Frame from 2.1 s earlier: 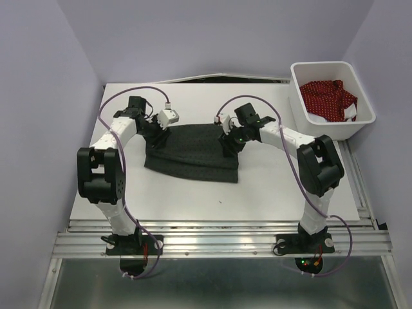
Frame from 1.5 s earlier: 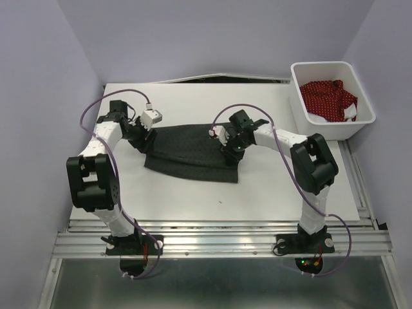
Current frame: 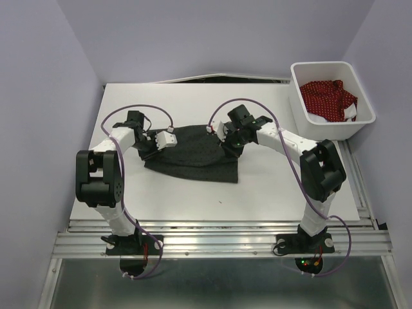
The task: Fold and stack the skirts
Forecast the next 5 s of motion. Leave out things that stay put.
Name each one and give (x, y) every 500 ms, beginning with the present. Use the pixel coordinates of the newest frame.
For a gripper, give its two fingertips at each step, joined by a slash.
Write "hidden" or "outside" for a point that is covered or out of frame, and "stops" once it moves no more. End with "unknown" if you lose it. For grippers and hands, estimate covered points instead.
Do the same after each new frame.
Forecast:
dark grey skirt: (192, 153) (192, 154) (191, 154) (188, 155) (185, 156) (183, 159) (184, 155) (193, 150) (194, 149) (200, 146) (207, 143)
robot's left gripper: (154, 154)/(155, 159) (153, 149)/(153, 149) (150, 151)/(150, 151) (152, 166)/(152, 166) (142, 142)/(142, 142) (142, 160)/(142, 160) (137, 139)/(146, 154) (166, 140)/(169, 146) (169, 168)/(169, 168) (163, 141)/(171, 161) (158, 152)/(161, 171)
robot's right gripper: (226, 157)/(226, 157) (226, 153)/(226, 153) (229, 159)/(229, 159) (229, 173)/(229, 173) (220, 163)/(220, 163) (214, 184)/(214, 184) (225, 167)/(225, 167) (221, 157)/(222, 153) (219, 164)/(219, 163) (232, 147)/(233, 145) (206, 134)/(212, 127)

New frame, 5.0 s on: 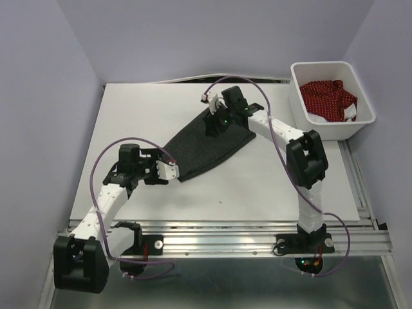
dark grey skirt: (207, 143) (206, 141) (206, 140) (206, 140) (204, 144) (193, 159) (197, 152) (198, 154) (199, 155) (200, 156) (202, 152)
robot's left gripper: (158, 152)/(161, 171) (153, 146)/(158, 164) (117, 131)/(137, 138) (116, 125)/(136, 130) (117, 118)/(135, 123) (120, 120)/(137, 126) (125, 122)/(141, 128) (133, 125)/(147, 131) (173, 124)/(177, 124) (187, 137)/(189, 137) (184, 139)/(184, 139)
robot's right gripper: (206, 134)/(212, 127) (193, 156)/(199, 152) (168, 167)/(175, 159) (172, 167)/(175, 163) (175, 171)/(175, 171) (176, 142)/(176, 142) (198, 140)/(198, 140) (202, 143)/(202, 143) (204, 148)/(205, 148) (206, 149)/(206, 149) (206, 142)/(207, 142)

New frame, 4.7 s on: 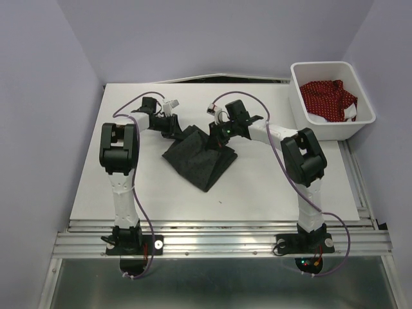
dark grey skirt: (200, 156) (203, 149) (205, 147) (205, 144) stops
robot's left gripper: (185, 139)/(186, 139) (183, 138)/(183, 138) (183, 138)/(184, 138) (157, 115)/(167, 115) (172, 124)/(180, 126) (188, 127)/(195, 129) (187, 127)/(194, 128) (187, 127)/(194, 128) (186, 129)/(193, 129) (187, 129)/(196, 130) (195, 123)/(195, 123)
robot's right gripper: (206, 148)/(206, 148) (209, 136)/(210, 136) (213, 136)/(214, 135) (208, 135)/(216, 132) (212, 107)/(218, 104) (219, 119)/(222, 115) (217, 131)/(221, 127) (216, 134)/(220, 130) (217, 132)/(219, 129) stops

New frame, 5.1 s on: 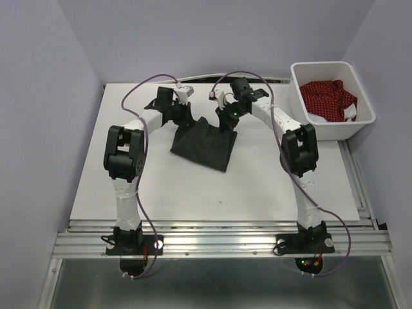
dark grey skirt: (205, 143) (205, 143) (204, 142) (203, 142) (201, 143) (200, 145) stops
robot's left gripper: (195, 123)/(195, 123) (194, 122)/(201, 125) (196, 126)/(197, 126) (191, 123)/(193, 123) (168, 111)/(175, 111) (165, 154)/(168, 151) (177, 144)/(180, 143) (171, 122)/(177, 122) (201, 150)/(204, 149) (201, 156)/(205, 153) (179, 104)/(189, 122)
robot's right gripper: (220, 130)/(220, 130) (221, 129)/(221, 129) (222, 129)/(222, 129) (233, 133)/(234, 132) (224, 113)/(230, 109) (227, 132)/(228, 131) (226, 160)/(226, 160) (223, 160)/(226, 159) (205, 120)/(210, 122) (202, 130)/(207, 133) (215, 95)/(225, 92)

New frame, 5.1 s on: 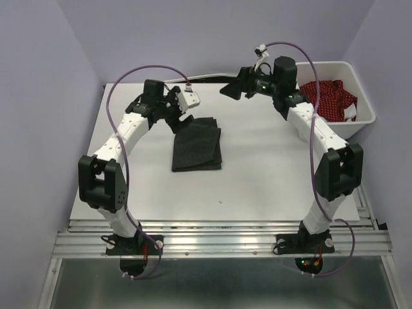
dark grey skirt: (197, 145) (200, 142) (178, 126) (157, 118) (157, 118) (157, 117) (153, 111) (144, 102) stops
robot's left gripper: (180, 107)/(188, 126) (197, 133)/(198, 146) (172, 120)/(182, 120) (144, 108)/(156, 103) (127, 100)/(145, 96) (151, 144)/(167, 142) (158, 135)/(172, 133) (153, 122)/(168, 120) (162, 82)/(184, 87) (163, 107)/(184, 110) (164, 107)/(185, 110)
robot's right gripper: (220, 91)/(230, 87) (248, 106)/(262, 106) (254, 107)/(268, 106) (254, 106)/(269, 105) (256, 104)/(271, 102) (256, 104)/(271, 103) (256, 104)/(271, 102) (256, 104)/(271, 103) (326, 56)/(348, 60) (316, 98)/(335, 102) (327, 102)/(328, 102)

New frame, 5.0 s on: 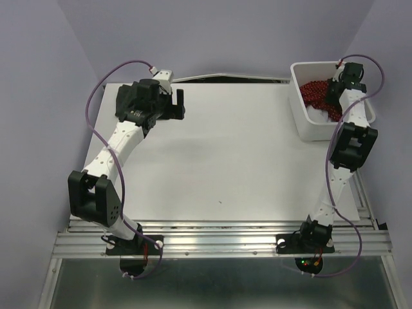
red polka-dot skirt: (326, 99) (334, 79) (336, 51) (320, 35) (249, 106) (194, 170) (194, 170) (197, 164) (207, 148) (212, 146) (210, 147)
robot's left gripper: (164, 108)/(185, 110) (165, 108)/(186, 110) (157, 106)/(177, 106) (142, 91)/(163, 90) (145, 96)/(165, 102) (157, 118)/(171, 127) (184, 132)/(195, 142) (197, 141)/(197, 141) (177, 94)/(177, 94) (165, 128)/(173, 133) (172, 133)/(179, 141)
robot's right gripper: (328, 101)/(328, 101) (357, 52)/(358, 52) (360, 25)/(361, 25) outside (223, 116)/(223, 116) (222, 168)/(228, 151) (227, 163)/(239, 161) (219, 152)/(219, 152) (222, 88)/(222, 88) (218, 202)/(221, 187) (228, 145)/(235, 135)

